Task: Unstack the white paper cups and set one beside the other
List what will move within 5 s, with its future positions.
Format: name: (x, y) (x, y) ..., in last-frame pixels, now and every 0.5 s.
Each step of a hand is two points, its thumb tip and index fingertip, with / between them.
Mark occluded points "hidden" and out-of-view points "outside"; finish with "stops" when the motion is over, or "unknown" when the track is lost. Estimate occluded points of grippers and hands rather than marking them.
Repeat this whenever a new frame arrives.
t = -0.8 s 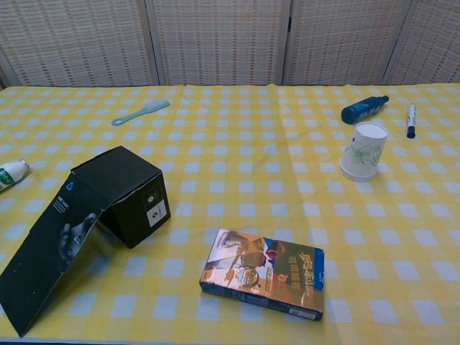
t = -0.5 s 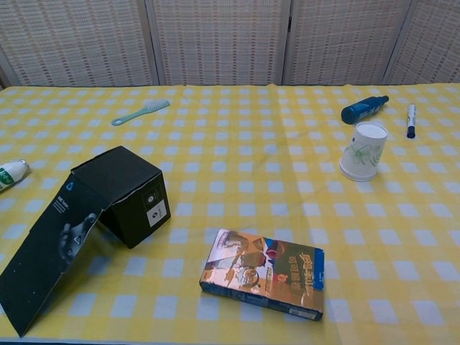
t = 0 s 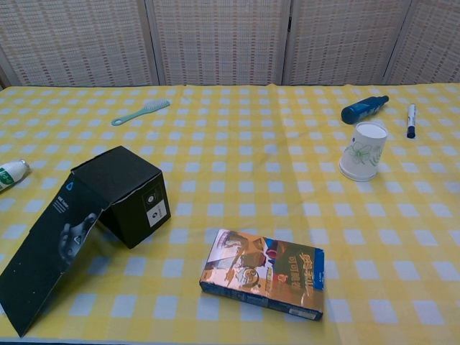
white paper cup with green flower print: (364, 149) (364, 149) (364, 149) (364, 149) (364, 149) (364, 143) (364, 106) (339, 110) (311, 145) (302, 155) (301, 155)
five-fingered robot hand: outside (393, 131)/(362, 81) (380, 144)/(355, 109) (379, 142)/(359, 116) (378, 142)/(362, 119) (377, 135)/(365, 114) (383, 96)/(369, 74) (358, 99)/(344, 77) (323, 135)/(312, 116) (330, 133)/(312, 93) (347, 121)/(321, 60)

